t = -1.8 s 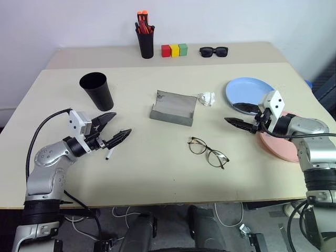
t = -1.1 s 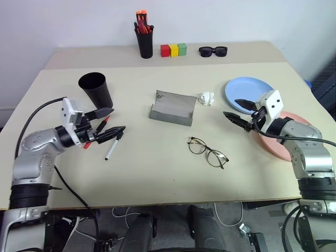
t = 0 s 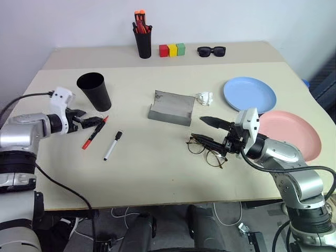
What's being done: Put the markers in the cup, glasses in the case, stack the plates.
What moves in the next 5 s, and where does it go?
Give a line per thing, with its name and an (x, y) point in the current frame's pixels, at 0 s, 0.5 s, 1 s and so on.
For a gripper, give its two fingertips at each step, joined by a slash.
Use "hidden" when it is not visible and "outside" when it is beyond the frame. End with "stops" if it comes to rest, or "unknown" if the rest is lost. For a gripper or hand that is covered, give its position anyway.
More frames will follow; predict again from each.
red and black marker: (97, 132) (98, 132) (99, 131) (103, 85) (92, 43) (75, 42) (83, 58) (89, 71) (94, 84) (101, 94) (102, 94)
left gripper: (87, 112)/(104, 120) (96, 118)/(107, 123) (105, 123)/(110, 125) (106, 73)/(109, 76) (90, 30)/(94, 32) (70, 29)/(74, 30) (76, 43)/(82, 45) (77, 48)/(88, 50) (78, 52)/(94, 55) (85, 73)/(106, 79) (98, 100)/(116, 108)
right gripper: (200, 118)/(191, 134) (201, 118)/(192, 134) (202, 118)/(193, 134) (200, 115)/(190, 131) (199, 113)/(189, 129) (201, 114)/(192, 131) (205, 117)/(196, 133) (206, 120)/(196, 136) (207, 123)/(197, 140) (203, 121)/(194, 138) (198, 118)/(190, 136)

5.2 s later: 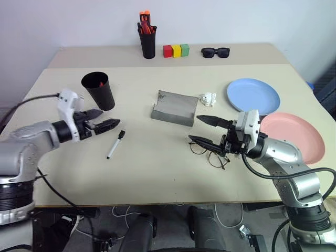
white marker with black cap: (115, 145) (115, 145) (115, 145) (129, 102) (100, 47) (92, 53) (91, 66) (96, 94) hidden (97, 97) (97, 97)
left gripper: (103, 111)/(120, 120) (118, 126)/(129, 130) (128, 134)/(131, 136) (135, 86)/(138, 88) (97, 27)/(101, 28) (86, 34)/(91, 36) (84, 47)/(91, 48) (76, 53)/(99, 58) (114, 43)/(131, 58) (171, 102)/(175, 121) (173, 112)/(178, 124)
right gripper: (196, 117)/(188, 135) (197, 117)/(188, 140) (200, 116)/(188, 142) (200, 112)/(188, 137) (200, 109)/(188, 133) (202, 109)/(189, 133) (204, 109)/(191, 134) (206, 109)/(193, 134) (208, 109)/(195, 133) (218, 112)/(203, 135) (220, 113)/(204, 136)

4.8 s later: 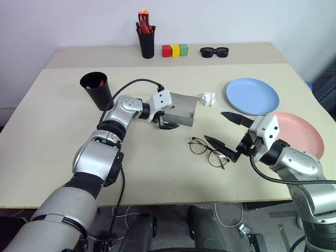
gray glasses case: (173, 108) (171, 107) (156, 116) (155, 132) (155, 133) (155, 133) (155, 133) (154, 133) (153, 133) stops
round-framed eyeglasses: (208, 153) (208, 153) (208, 153) (208, 153) (208, 153) (208, 153) (208, 153) (201, 141) (193, 125) (184, 110) (160, 123)
left gripper: (174, 108)/(180, 125) (172, 119)/(175, 123) (157, 127)/(160, 129) (155, 142)/(157, 145) (162, 124)/(162, 143) (148, 125)/(148, 145) (135, 126)/(134, 148) (131, 125)/(131, 146) (123, 125)/(125, 145) (115, 125)/(118, 144) (107, 134)/(110, 154)
right gripper: (220, 113)/(204, 135) (220, 113)/(203, 136) (219, 113)/(203, 136) (215, 112)/(199, 135) (217, 119)/(202, 141) (218, 130)/(204, 148) (219, 142)/(207, 155) (208, 134)/(198, 143) (198, 119)/(192, 125) (189, 105)/(186, 108) (164, 120)/(162, 124)

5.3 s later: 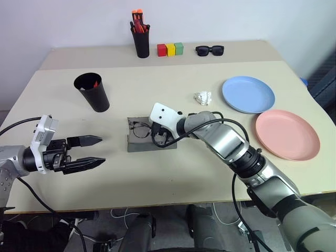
gray glasses case: (152, 134) (152, 136) (153, 137) (153, 138) (155, 137) (156, 141) (158, 146) (159, 148) (158, 148) (155, 148) (154, 149)
round-framed eyeglasses: (151, 132) (154, 137) (154, 142) (155, 142) (157, 142) hidden hidden hidden hidden hidden hidden
pink plate: (288, 135) (288, 135) (288, 135) (288, 135) (291, 137) (291, 137) (291, 137) (292, 137) (294, 131) (301, 104) (273, 84)
left gripper: (103, 139)/(106, 160) (104, 135)/(107, 155) (104, 130)/(109, 150) (113, 107)/(122, 121) (137, 104)/(139, 106) (140, 108)/(143, 112) (141, 105)/(145, 111) (142, 101)/(146, 115) (144, 98)/(146, 117) (143, 97)/(147, 115) (141, 97)/(146, 115)
right gripper: (156, 131)/(154, 134) (159, 131)/(153, 138) (159, 131)/(149, 141) (166, 97)/(152, 118) (183, 109)/(169, 132) (191, 104)/(176, 125) (202, 97)/(184, 113) (237, 105)/(219, 113) (266, 127)/(254, 133) (277, 103)/(270, 107) (254, 87)/(246, 92)

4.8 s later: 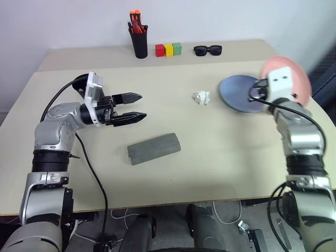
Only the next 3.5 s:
pink plate: (286, 83) (254, 87) (241, 88) (240, 88) (238, 89) (241, 90) (243, 89) (247, 91)
crumpled white paper ball: (202, 98) (202, 98) (201, 98) (199, 97) (198, 97) (227, 71) (241, 80) (253, 84)
left gripper: (142, 97)/(147, 114) (138, 98)/(144, 117) (136, 99)/(142, 118) (136, 100)/(143, 118) (136, 100)/(143, 118) (138, 100)/(144, 118) (137, 101)/(143, 119) (121, 107)/(130, 126)
right gripper: (264, 87)/(259, 91) (238, 88)/(227, 93) (223, 85)/(208, 91) (212, 89)/(201, 94) (202, 94)/(195, 98) (231, 69)/(224, 74) (241, 74)/(226, 82) (213, 87)/(199, 105)

